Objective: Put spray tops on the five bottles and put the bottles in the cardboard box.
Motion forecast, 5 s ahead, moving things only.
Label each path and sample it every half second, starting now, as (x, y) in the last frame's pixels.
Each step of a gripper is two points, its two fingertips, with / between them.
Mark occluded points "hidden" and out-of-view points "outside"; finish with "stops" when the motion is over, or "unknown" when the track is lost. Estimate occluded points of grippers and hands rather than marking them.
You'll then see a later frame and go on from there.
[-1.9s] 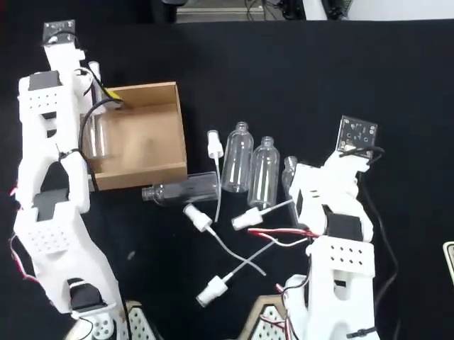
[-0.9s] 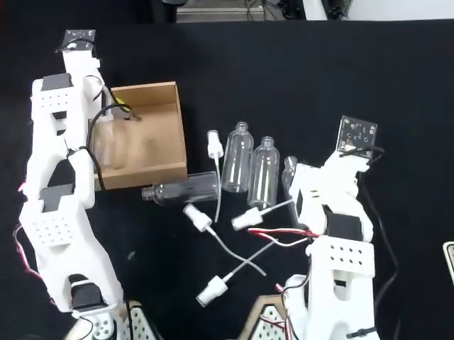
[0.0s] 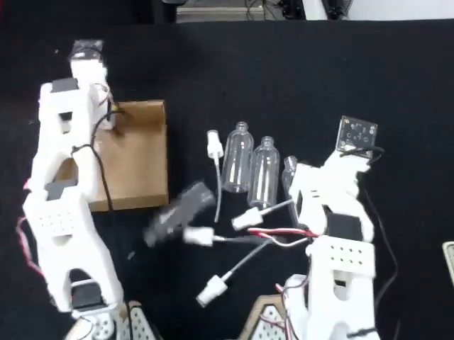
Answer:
clear plastic bottle: (89, 140) (88, 141) (85, 141) (76, 145) (109, 153) (100, 156) (98, 156) (101, 157) (107, 156) (72, 149) (25, 166)
white spray top: hidden (104, 101) hidden hidden (72, 156) (72, 156) hidden hidden (72, 156) stops
clear plastic bottle: (180, 213) (175, 222) stops
white spray top: (219, 238) (227, 263) stops
left gripper: (96, 127)/(113, 126) (88, 120)/(102, 119) (80, 113)/(95, 111) (62, 101)/(79, 97) (8, 107)/(30, 100) (48, 131)/(92, 125) (70, 146)/(118, 143) (84, 156)/(132, 156) (94, 155)/(126, 156) (63, 137)/(90, 135) (15, 155)/(39, 145)
right gripper: (306, 186)/(316, 188) (306, 186)/(316, 188) (306, 186)/(316, 188) (306, 186)/(316, 188) (306, 186)/(316, 188) (306, 186)/(316, 188) (306, 186)/(316, 188) (306, 186)/(316, 188) (306, 186)/(316, 188) (306, 186)/(316, 188) (297, 176)/(311, 175)

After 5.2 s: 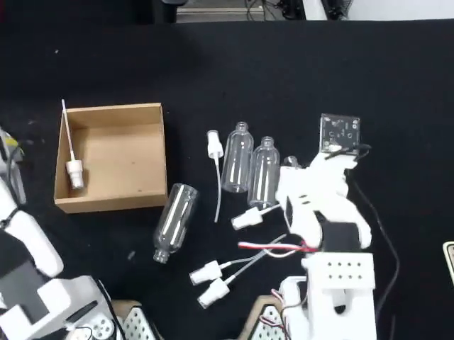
clear plastic bottle: (10, 177) (18, 188) (27, 198) (35, 207) (41, 206) (44, 206) (43, 206) stops
left gripper: (0, 169)/(21, 156) (13, 166)/(43, 155) (26, 162)/(65, 154) (42, 161)/(87, 155) (65, 164)/(109, 161) (71, 167)/(113, 165) (71, 163)/(113, 161) (48, 156)/(87, 150) (55, 163)/(89, 159) (62, 157)/(74, 156) (69, 153)/(94, 155)
right gripper: (292, 171)/(308, 169) (285, 170)/(302, 168) (278, 169)/(297, 168) stops

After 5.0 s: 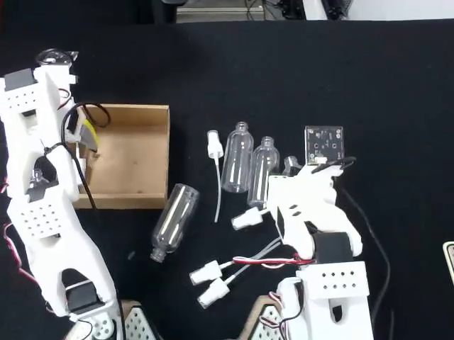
white spray top: (77, 155) (80, 156) (77, 156) hidden (84, 152) (84, 152) (83, 152) (94, 150) (111, 148) (107, 136) (120, 135)
left gripper: (70, 153)/(96, 155) (72, 168)/(98, 172) (70, 165)/(83, 169) (65, 155)/(84, 159) (70, 151)/(98, 155) (80, 152)/(109, 157) (79, 152)/(108, 156) (89, 149)/(111, 152) (106, 145)/(117, 148) (100, 133)/(110, 136) (115, 131)/(126, 135)
right gripper: (275, 169)/(295, 167) (275, 169)/(295, 167) (275, 169)/(295, 167) (275, 169)/(295, 167) (275, 169)/(295, 167) (275, 169)/(295, 167) (275, 169)/(295, 167) (275, 169)/(295, 167) (275, 169)/(295, 167) (275, 169)/(295, 167) (294, 164)/(314, 163)

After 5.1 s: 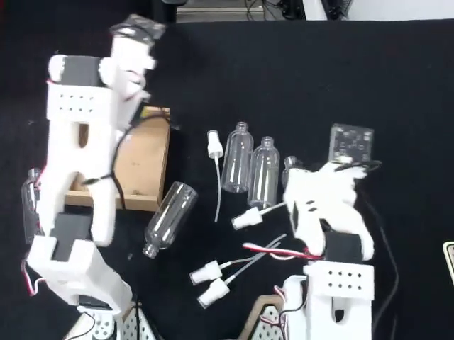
cardboard box: (111, 155) (111, 155) (111, 155) (111, 155) (111, 155) (111, 155) (114, 153) (118, 150) stops
white spray top: (122, 135) (221, 177) (234, 198) stops
left gripper: (118, 130)/(129, 135) (211, 170)/(223, 177) (186, 144)/(223, 157) (34, 174)/(71, 172) (74, 190)/(112, 195) (115, 154)/(153, 155) (125, 136)/(165, 136) (126, 125)/(170, 123) (81, 138)/(126, 133) (13, 177)/(57, 166) (15, 209)/(54, 198)
right gripper: (297, 163)/(316, 163) (311, 161)/(331, 165) (311, 161)/(331, 165) (292, 170)/(312, 169) (283, 170)/(303, 168) stops

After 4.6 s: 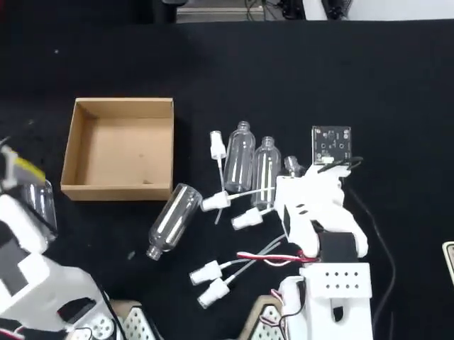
clear plastic bottle: (38, 207) (38, 207) (39, 207) (30, 203) (34, 201) (52, 204) (57, 205) (57, 205) (57, 205) (57, 205) (61, 202)
white spray top: (234, 196) (234, 196) (234, 196) (234, 196) (234, 196) (234, 196) (233, 187) (234, 184) (234, 184) (232, 184) (226, 182)
clear plastic bottle: (240, 158) (240, 158) (240, 158) (240, 158) (240, 158) (240, 158) (240, 151) (241, 148) stops
left gripper: (7, 194)/(47, 181) (17, 213)/(56, 202) (24, 219)/(61, 211) (15, 216)/(51, 207) (20, 212)/(53, 201) (39, 205)/(69, 195) (44, 205)/(73, 195) (44, 205)/(74, 195) (44, 205)/(74, 195) (44, 205)/(74, 195) (48, 202)/(78, 192)
right gripper: (283, 170)/(303, 168) (283, 170)/(303, 168) (283, 170)/(303, 168) (277, 181)/(294, 173) (255, 201)/(266, 184) (226, 221)/(230, 196) (217, 214)/(218, 190) (215, 208)/(215, 186) (215, 203)/(215, 187) (215, 199)/(215, 188) (212, 192)/(211, 182)

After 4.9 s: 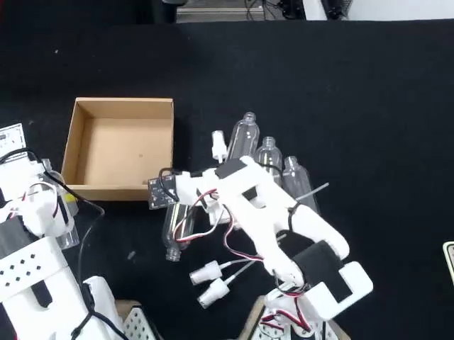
clear plastic bottle: (57, 205) (86, 178) (119, 153) (143, 144) (147, 144) (147, 140) (147, 140) (146, 140) (146, 140) (147, 140) (108, 139)
white spray top: (226, 183) (229, 169) (249, 143) (249, 96) (197, 56) (151, 40) (141, 44) (131, 48) (136, 81) (142, 114) (97, 113)
left gripper: (44, 205)/(74, 195) (72, 177)/(103, 171) (105, 150)/(139, 150) (129, 140)/(166, 144) (133, 138)/(170, 142) (133, 131)/(170, 134) (132, 130)/(170, 134) (132, 130)/(169, 134) (132, 130)/(169, 134) (132, 130)/(169, 134) (92, 125)/(128, 126)
right gripper: (211, 195)/(210, 186) (216, 168)/(220, 160) (238, 128)/(249, 122) (231, 70)/(253, 65) (172, 24)/(202, 18) (126, 4)/(157, 0) (115, 7)/(145, 0) (103, 10)/(132, 0) (113, 59)/(138, 48) (112, 98)/(138, 75) (169, 106)/(193, 88)

